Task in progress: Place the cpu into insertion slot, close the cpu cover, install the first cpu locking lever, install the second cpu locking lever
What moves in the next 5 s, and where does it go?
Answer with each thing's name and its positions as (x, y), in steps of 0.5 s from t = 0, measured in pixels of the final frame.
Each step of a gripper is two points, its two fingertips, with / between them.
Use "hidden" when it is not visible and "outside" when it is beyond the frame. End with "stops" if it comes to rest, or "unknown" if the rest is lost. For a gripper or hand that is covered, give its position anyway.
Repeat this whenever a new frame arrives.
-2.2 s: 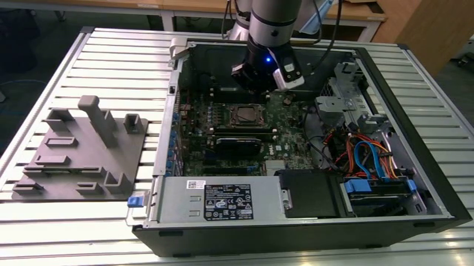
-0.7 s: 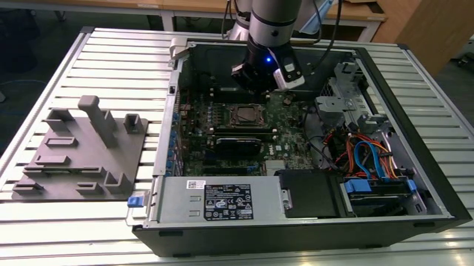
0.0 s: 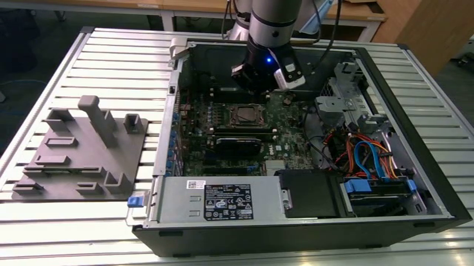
gripper: (254, 103)/(254, 103) (254, 103)/(254, 103) (254, 105)/(254, 105) (255, 108)/(255, 108) (252, 109)/(252, 109) (253, 110)/(252, 110) (253, 112)/(253, 112) stops

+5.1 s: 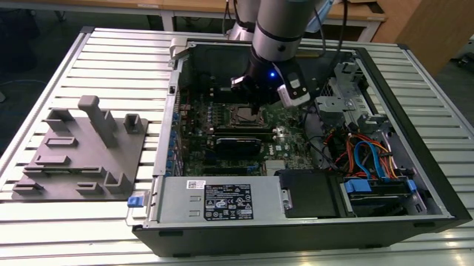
metal cpu locking lever: (265, 113) (263, 113) (260, 114) (256, 115) (254, 116) (252, 117) (251, 118) (250, 119) stops
gripper: (253, 115)/(253, 115) (253, 118)/(253, 118) (250, 120)/(249, 120) (244, 121)/(244, 121) (243, 122)/(243, 122) (240, 123)/(240, 123) (239, 124)/(239, 124) (237, 125)/(237, 125) stops

